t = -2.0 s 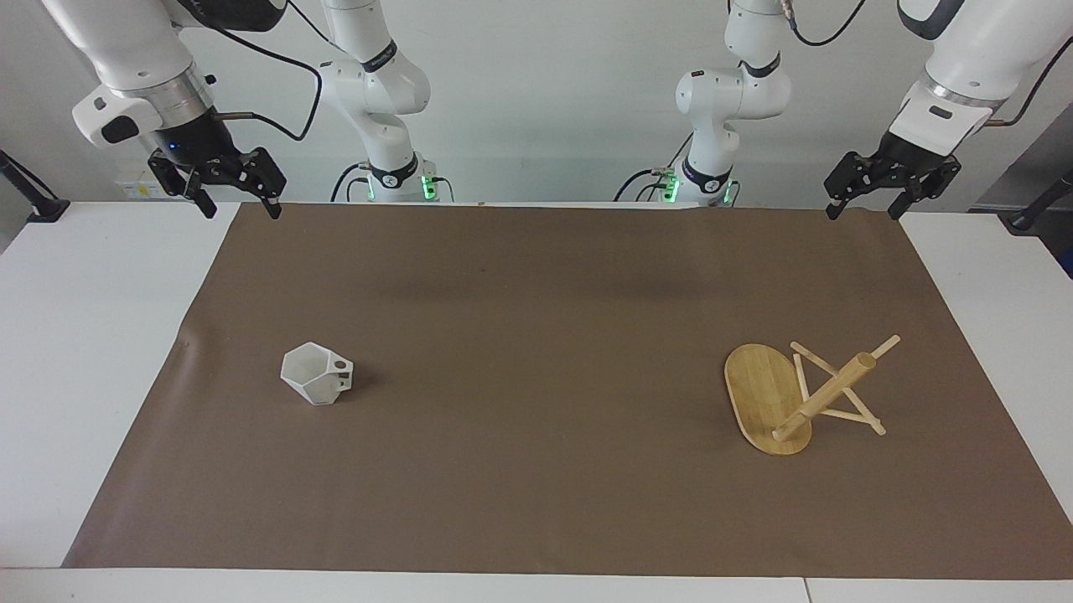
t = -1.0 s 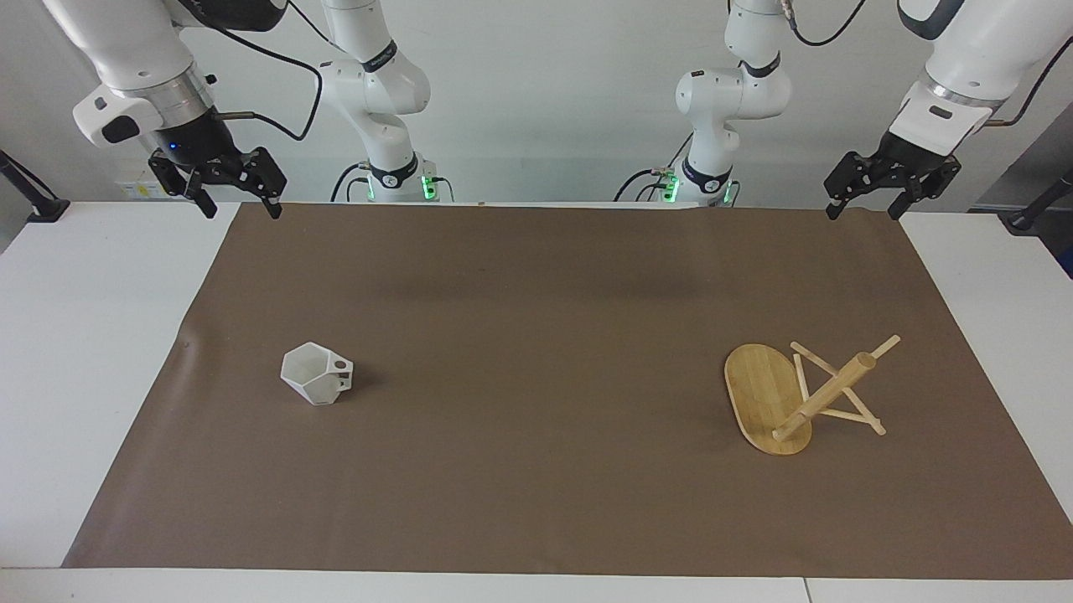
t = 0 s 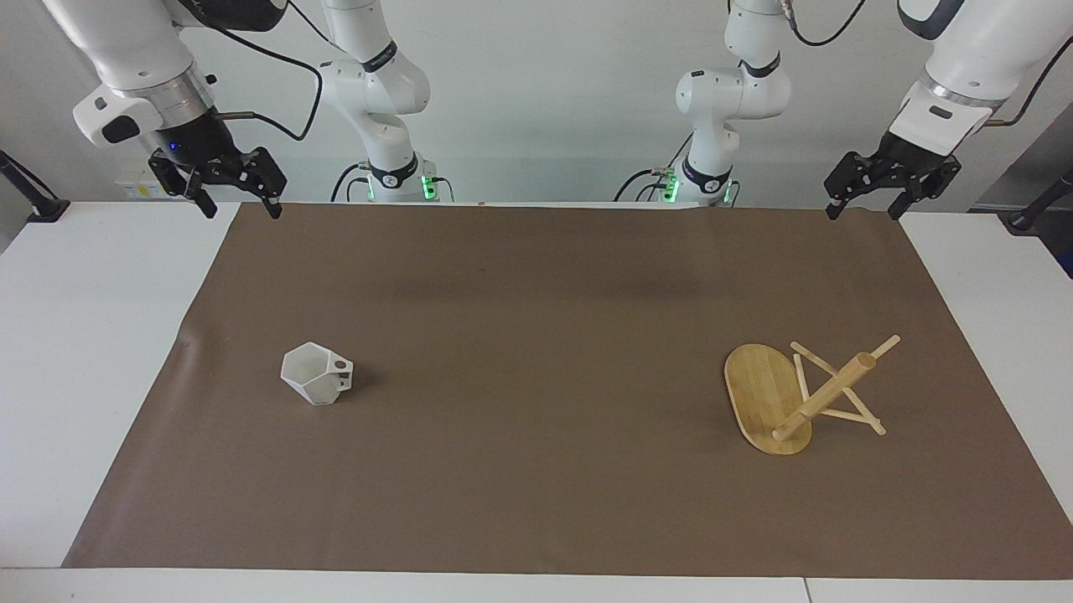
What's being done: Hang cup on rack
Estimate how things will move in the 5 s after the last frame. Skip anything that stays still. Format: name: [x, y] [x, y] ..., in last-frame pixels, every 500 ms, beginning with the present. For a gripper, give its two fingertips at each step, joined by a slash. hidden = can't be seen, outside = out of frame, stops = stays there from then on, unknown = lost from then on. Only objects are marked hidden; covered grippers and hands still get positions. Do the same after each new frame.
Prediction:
robot's right gripper: [215, 214]/[275, 214] [214, 213]/[275, 214] [211, 213]/[272, 214] [211, 213]/[272, 215] [211, 214]/[272, 215] [222, 233]/[280, 235] [235, 274]/[290, 276] [232, 322]/[283, 326] [236, 338]/[286, 343] [247, 358]/[295, 362] [249, 360]/[297, 364]

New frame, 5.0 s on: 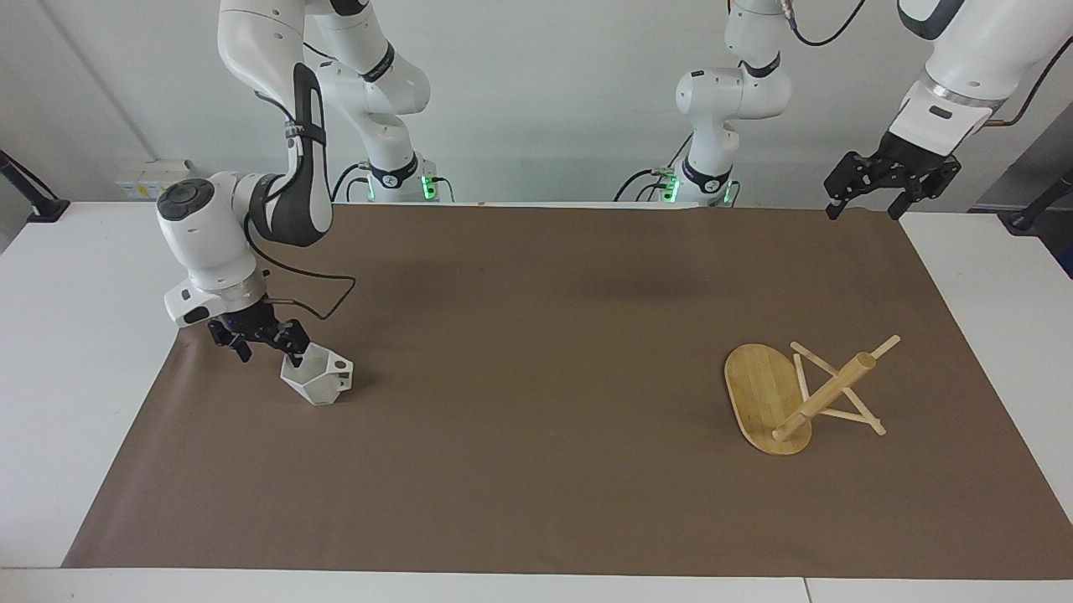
white hexagonal cup: [315, 373] [314, 373] [309, 371] [307, 368] [308, 365] [302, 354] [293, 333] [284, 303] [280, 276] [314, 251] [382, 240]
robot's left gripper: [835, 215]/[893, 214] [835, 215]/[893, 214] [835, 215]/[893, 214] [835, 215]/[893, 214] [835, 215]/[893, 214] [835, 215]/[893, 214] [835, 215]/[893, 214] [834, 215]/[893, 214] [799, 214]/[849, 209] [759, 213]/[785, 195] [739, 223]/[730, 190]
robot's right gripper: [249, 360]/[297, 364] [257, 359]/[300, 363] [274, 363]/[292, 364] [281, 363]/[285, 364] [282, 360]/[286, 360] [276, 350]/[280, 350] [265, 328]/[269, 328] [253, 298]/[257, 298] [249, 268]/[253, 269] [279, 248]/[283, 248] [347, 238]/[351, 238]

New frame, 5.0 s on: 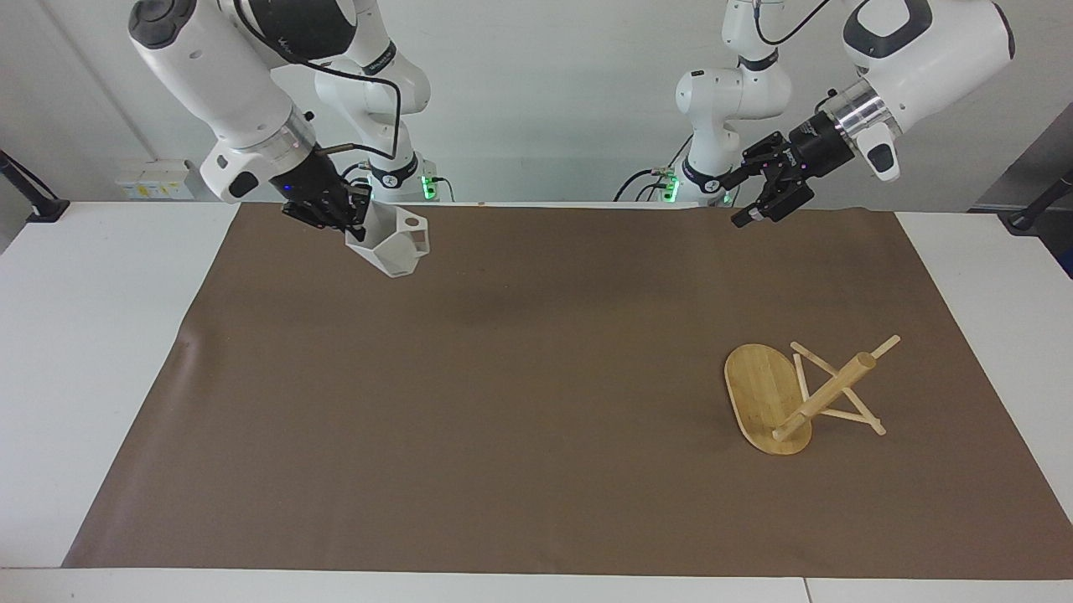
white hexagonal cup: [389, 240] [471, 217] [554, 194] [598, 184] [612, 181] [612, 181] [614, 179] [622, 186] [655, 217] [697, 267] [720, 305]
robot's left gripper: [736, 222]/[726, 188] [660, 223]/[648, 182] [639, 235]/[627, 192] [634, 238]/[621, 194] [621, 230]/[612, 186] [618, 226]/[611, 186] [616, 219]/[612, 187] [629, 226]/[626, 195] [670, 249]/[663, 218] [718, 292]/[695, 264] [742, 322]/[711, 298]
robot's right gripper: [358, 237]/[362, 236] [435, 220]/[439, 219] [520, 199]/[524, 197] [571, 186]/[574, 184] [580, 180]/[584, 179] [581, 180]/[585, 178] [573, 182]/[593, 174] [552, 190]/[593, 173] [528, 201]/[579, 182] [486, 225]/[538, 206] [406, 253]/[461, 241]

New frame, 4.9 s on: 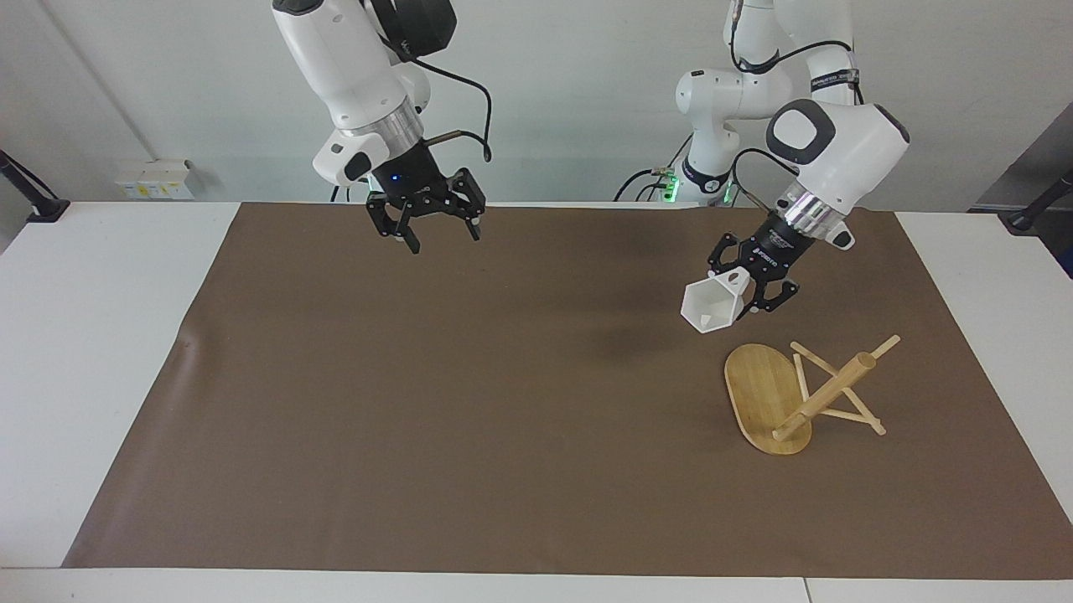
white hexagonal cup: [716, 300] [735, 326] [746, 338] [754, 348] [763, 357] [773, 364] [784, 369] [792, 372] [796, 374] stops
robot's left gripper: [737, 318]/[708, 294] [755, 338]/[722, 316] [763, 349]/[728, 329] [768, 354]/[732, 335] [771, 360]/[735, 342] [779, 365]/[743, 348] [786, 369]/[751, 355] [790, 370]/[755, 359] stops
robot's right gripper: [418, 250]/[474, 238] [346, 269]/[403, 255] [288, 277]/[347, 262] [260, 272]/[319, 256] [235, 262]/[296, 247] [201, 249]/[266, 240] [193, 245]/[259, 240] [200, 238]/[260, 243] [210, 239]/[269, 244] stops

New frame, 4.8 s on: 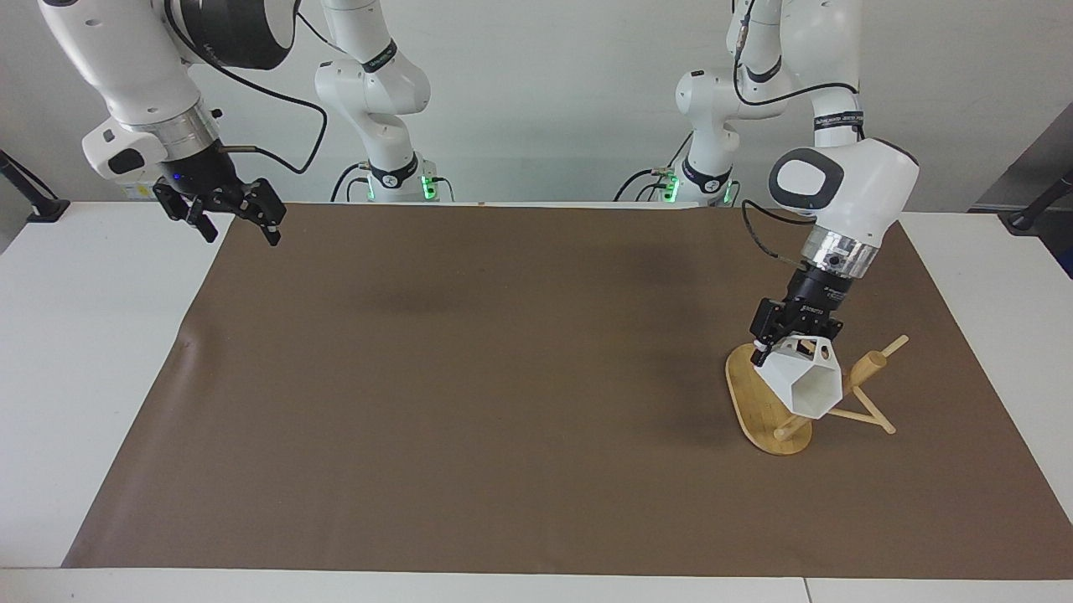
robot's left gripper: [790, 372]/[759, 366] [797, 370]/[756, 361] [792, 361]/[746, 348] [830, 331]/[777, 316] [879, 308]/[821, 284] [874, 304]/[834, 268] [849, 277]/[856, 249] [828, 244]/[876, 235] [835, 216]/[896, 214] [830, 208]/[891, 209] [826, 210]/[886, 211]

